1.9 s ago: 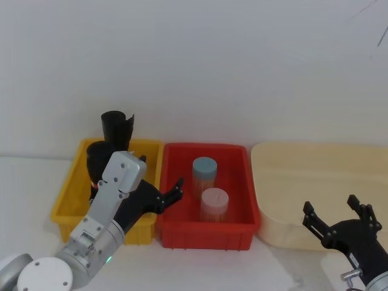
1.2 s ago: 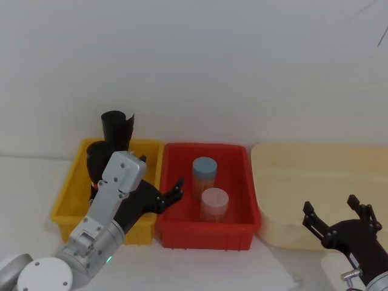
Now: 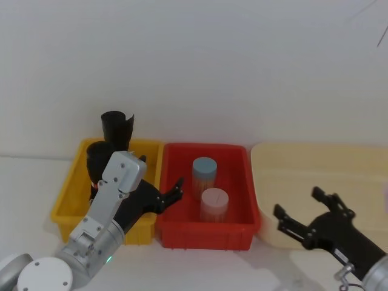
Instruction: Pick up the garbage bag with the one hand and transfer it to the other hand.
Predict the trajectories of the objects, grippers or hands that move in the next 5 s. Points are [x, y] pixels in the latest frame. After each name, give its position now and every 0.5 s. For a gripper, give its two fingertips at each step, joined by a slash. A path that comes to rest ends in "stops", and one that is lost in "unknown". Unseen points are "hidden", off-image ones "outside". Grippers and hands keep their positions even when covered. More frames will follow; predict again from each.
pink-lidded toothpick jar: [214, 207] [214, 207] [214, 207] [214, 207] [215, 206] [218, 201] [229, 180] [266, 139] [287, 145] [284, 181] [306, 195]
robot's right gripper: [275, 209]/[311, 190] [235, 205]/[265, 182] [221, 204]/[248, 179] [211, 208]/[236, 183] [204, 209]/[228, 184] [205, 205]/[221, 188] [217, 181]/[234, 164] [258, 127]/[279, 113] [281, 135]/[302, 121] [275, 164]/[294, 150] [271, 174]/[298, 153]

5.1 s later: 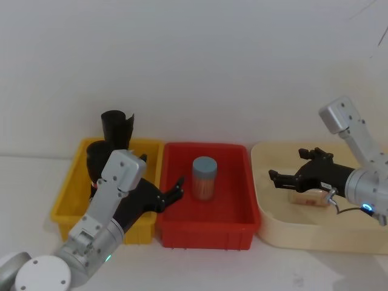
black garbage bag roll: [104, 179] [104, 179] [104, 179] [104, 179] [104, 179] [104, 179] [104, 179] [111, 170] [122, 155] [150, 118] [192, 114]
robot's left gripper: [148, 154]/[184, 176] [143, 157]/[179, 181] [115, 168]/[154, 192] [80, 171]/[122, 191] [64, 160]/[105, 178] [80, 151]/[118, 167] [98, 148]/[127, 161] [108, 149]/[124, 156] [122, 119]/[135, 125] [156, 84]/[168, 91] [197, 82]/[209, 87]

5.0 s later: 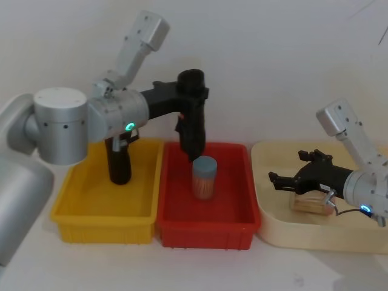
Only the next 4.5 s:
black garbage bag roll: [192, 114] [210, 108] [212, 107] [215, 105] [218, 104] [218, 104] [220, 106] [224, 111] [264, 118] [322, 130]
robot's left gripper: [197, 82]/[209, 87] [216, 75]/[228, 81] [222, 73]/[233, 80] [224, 73]/[235, 79] [224, 73]/[236, 79] [224, 73]/[236, 79] [222, 71]/[239, 80] [215, 68]/[246, 84] stops
robot's right gripper: [271, 176]/[298, 155] [269, 175]/[296, 153] [250, 154]/[277, 133] [226, 142]/[252, 122] [207, 133]/[233, 114] [194, 123]/[219, 104] [194, 116]/[209, 105] [203, 117]/[217, 107] [248, 123]/[263, 114] [302, 133]/[319, 126]

